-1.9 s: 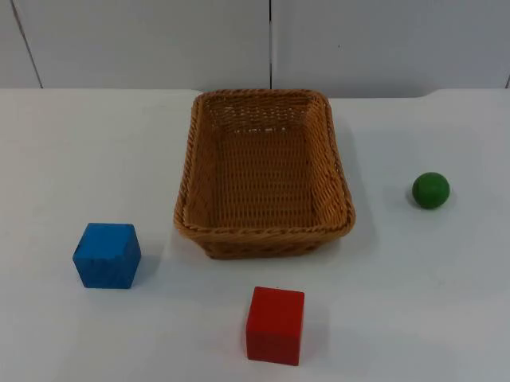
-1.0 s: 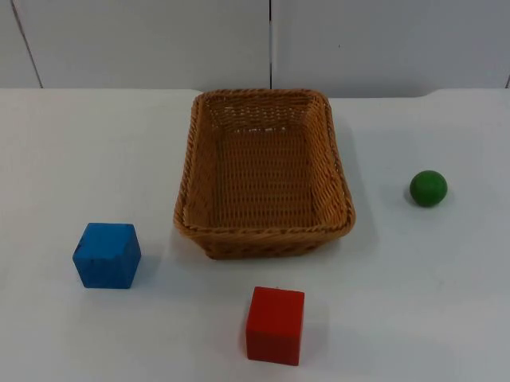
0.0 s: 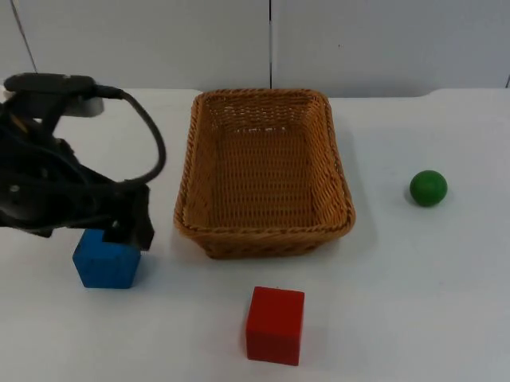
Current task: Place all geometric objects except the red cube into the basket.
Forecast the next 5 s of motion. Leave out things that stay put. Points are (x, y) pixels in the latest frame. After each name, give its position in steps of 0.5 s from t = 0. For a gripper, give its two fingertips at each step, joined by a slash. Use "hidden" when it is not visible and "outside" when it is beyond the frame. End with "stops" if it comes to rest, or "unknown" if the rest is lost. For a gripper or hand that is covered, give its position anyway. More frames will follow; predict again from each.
blue cube: (107, 255) (106, 259) (105, 263) (110, 229) (122, 137) (189, 127) (248, 181) (260, 194) stops
robot's left gripper: (58, 232)/(132, 242) (85, 237)/(147, 256) (96, 249)/(144, 264) (79, 215)/(119, 223) (65, 111)/(109, 116) (210, 111)/(244, 122) (246, 173)/(276, 187) (237, 170)/(292, 195) (209, 31)/(283, 49) (142, 77)/(216, 95) outside/(14, 115)

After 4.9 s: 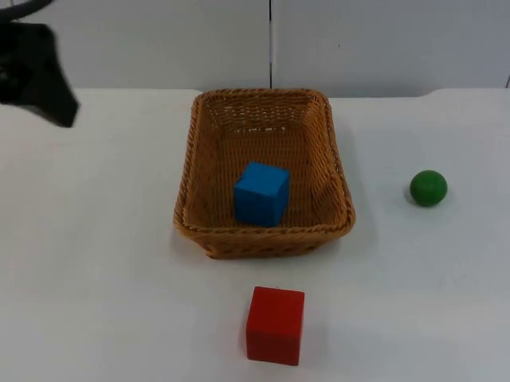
green ball: (428, 188) (428, 188) (428, 188) (428, 188) (428, 188) (428, 188) (428, 188) (427, 179) (427, 164) (394, 146) (341, 128)
robot's left gripper: outside/(57, 111) outside outside outside outside outside outside outside outside outside outside
robot's right gripper: outside outside outside outside (486, 136)/outside (410, 169)/(468, 158) (410, 173)/(452, 166) (411, 171)/(450, 166) (409, 187)/(437, 185) (443, 46)/(476, 44) (414, 63)/(445, 58)

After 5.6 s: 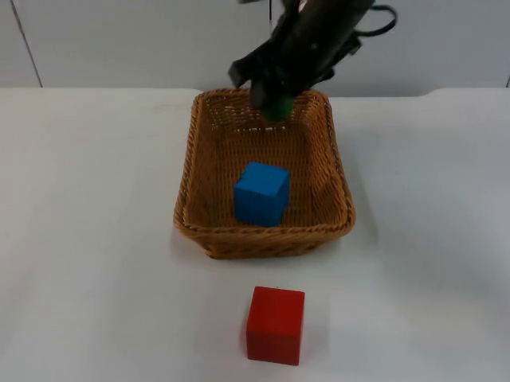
green ball: (277, 105) (261, 149) stops
robot's right gripper: (255, 103)/(281, 96) (237, 138)/(269, 131) (252, 16)/(303, 8) outside outside outside outside outside outside outside outside

